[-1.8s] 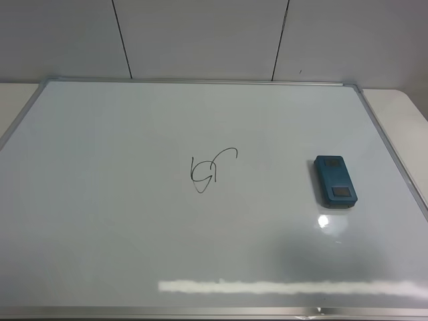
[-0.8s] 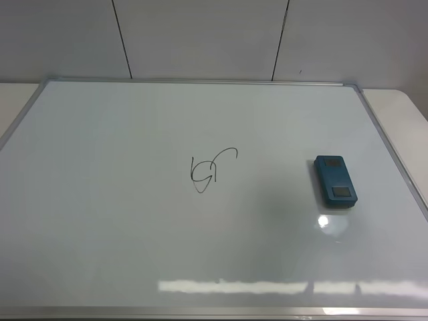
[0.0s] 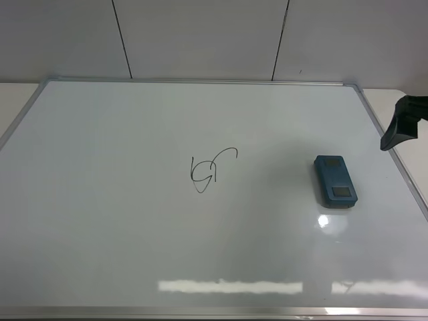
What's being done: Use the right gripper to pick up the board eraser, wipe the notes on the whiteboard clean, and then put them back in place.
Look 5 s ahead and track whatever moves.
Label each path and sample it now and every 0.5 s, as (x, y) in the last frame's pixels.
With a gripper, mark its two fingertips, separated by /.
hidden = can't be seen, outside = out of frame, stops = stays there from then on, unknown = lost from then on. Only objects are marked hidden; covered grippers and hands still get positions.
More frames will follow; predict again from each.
blue board eraser: (335, 181) (335, 181) (335, 181) (335, 181) (335, 181) (335, 181) (335, 181) (335, 182) (337, 184) (328, 161) (298, 119)
black robot gripper: (383, 149)/(427, 159) (342, 149)/(406, 159) (320, 169)/(377, 175) (310, 179)/(363, 182) (307, 180)/(360, 180) (306, 183)/(358, 184) (304, 186)/(356, 187) (308, 182)/(357, 182) (322, 186)/(353, 185) (312, 164)/(343, 160) (282, 123)/(313, 116)

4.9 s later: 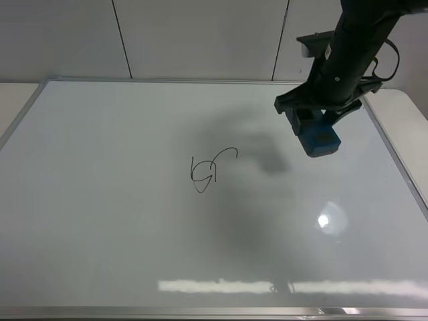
blue board eraser: (312, 130) (261, 132) (213, 148) (185, 163) (181, 176) (185, 179) (206, 165) (251, 141) (254, 137) (216, 138) (148, 160)
black robot gripper: (297, 134)/(328, 128) (247, 138)/(275, 128) (201, 158)/(226, 143) (173, 175)/(196, 157) (171, 188)/(193, 170) (174, 190)/(196, 172) (195, 174)/(217, 159) (240, 147)/(263, 137) (243, 143)/(265, 133) (206, 146)/(227, 133) (138, 172)/(158, 155)

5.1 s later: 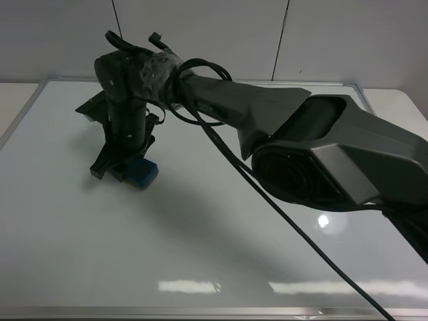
blue board eraser: (130, 166) (117, 179) (112, 167) (139, 113) (227, 109) (297, 141) (325, 167) (327, 170) (325, 173) (320, 179) (320, 179)
black robot gripper: (120, 180)/(140, 161) (107, 195)/(127, 174) (104, 183)/(124, 160) (127, 126)/(153, 106) (211, 120)/(242, 104) (279, 148)/(314, 139) (307, 171)/(343, 167) (310, 172)/(345, 169) (307, 172)/(345, 170) (295, 164)/(350, 162) (316, 128)/(370, 130)

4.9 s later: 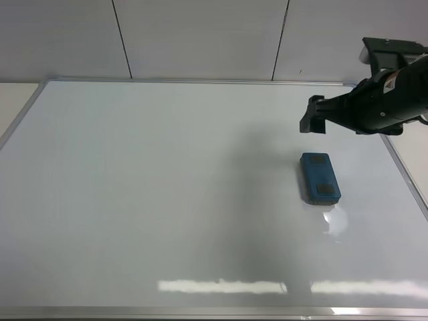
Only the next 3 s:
black robot gripper: (303, 131)/(359, 133) (387, 110)/(425, 116) outside outside outside outside outside

